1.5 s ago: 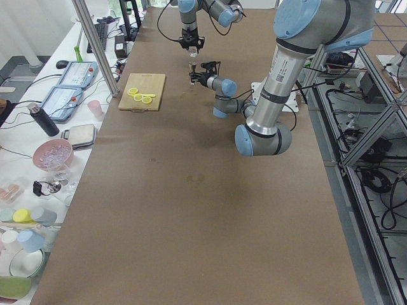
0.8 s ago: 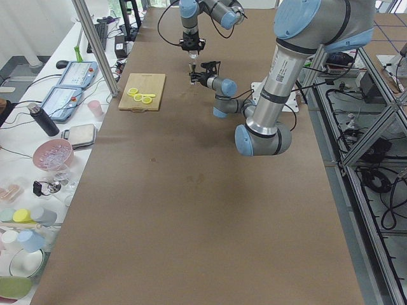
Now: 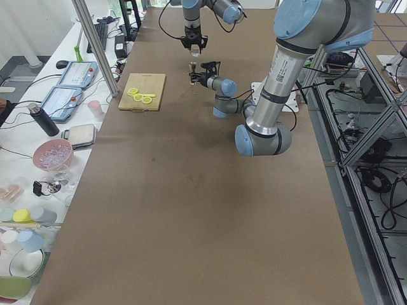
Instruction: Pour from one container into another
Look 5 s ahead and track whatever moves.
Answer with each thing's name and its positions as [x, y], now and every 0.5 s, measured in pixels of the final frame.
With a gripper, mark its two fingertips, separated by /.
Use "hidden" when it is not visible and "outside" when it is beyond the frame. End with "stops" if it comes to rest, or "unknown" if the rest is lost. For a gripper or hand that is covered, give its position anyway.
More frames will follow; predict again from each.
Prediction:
steel jigger: [193, 74] [192, 74] [192, 74] [190, 76] [187, 79] [185, 89] [185, 103] [184, 116] [178, 125] [172, 133] [174, 139]
small clear glass: [195, 50] [194, 45] [194, 40] [191, 40] [187, 41] [183, 40] [180, 38] [177, 37] [179, 37] [183, 38] [189, 47]
robot's left gripper: [190, 75]/[193, 74] [190, 75]/[193, 74] [189, 75]/[192, 74] [186, 74]/[189, 73] [183, 79]/[186, 78] [182, 90]/[185, 89] [182, 100]/[185, 99] [180, 119]/[183, 117] [177, 124]/[179, 123] [169, 135]/[172, 133] [172, 142]/[173, 139]
robot's right gripper: [200, 55]/[192, 55] [201, 51]/[193, 51] [199, 46]/[191, 45] [195, 44]/[187, 43] [192, 48]/[184, 46] [185, 47]/[178, 45] [182, 40]/[175, 38] [180, 43]/[173, 41] [182, 44]/[176, 42] [185, 45]/[179, 42] [191, 55]/[185, 52]

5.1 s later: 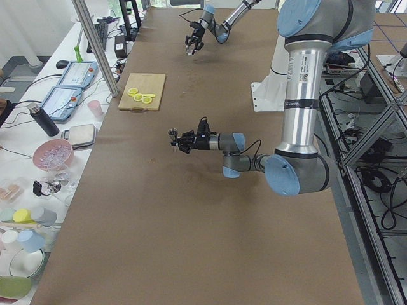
steel jigger: [174, 140] [175, 146] [175, 151] [176, 155] [178, 158] stops
robot's left gripper: [171, 143]/[172, 140] [170, 148]/[171, 145] [171, 154]/[171, 151] [174, 159]/[174, 155] [175, 161]/[175, 158] [176, 161]/[175, 157] [179, 164]/[178, 152] [185, 163]/[184, 149] [192, 156]/[191, 141] [195, 143]/[196, 130] [191, 127]/[195, 117]
robot's right gripper: [192, 56]/[187, 54] [196, 60]/[191, 58] [197, 60]/[192, 58] [198, 59]/[192, 57] [199, 58]/[193, 57] [198, 59]/[193, 57] [200, 58]/[190, 56] [200, 58]/[189, 55] [199, 56]/[188, 53] [198, 53]/[187, 50] [194, 48]/[183, 46]

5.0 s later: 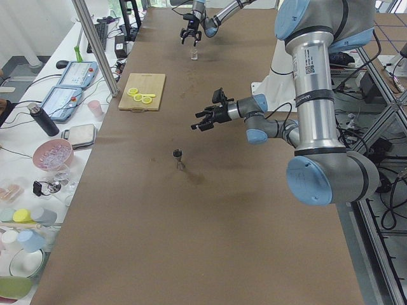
robot's left gripper: [191, 127]/[195, 117] [173, 117]/[181, 108] [155, 132]/[167, 125] [149, 165]/[158, 151] [159, 197]/[161, 176] [177, 226]/[176, 203] [180, 231]/[178, 208] [186, 215]/[183, 193] [189, 213]/[187, 191] [193, 219]/[192, 197] [196, 222]/[194, 200]
robot's right gripper: [194, 49]/[183, 46] [184, 46]/[174, 43] [178, 45]/[169, 42] [174, 45]/[168, 42] [173, 41]/[170, 36] [177, 33]/[177, 27] [180, 26]/[181, 20] [188, 19]/[189, 13] [198, 13]/[200, 7] [209, 11]/[210, 5] [211, 11]/[211, 5]

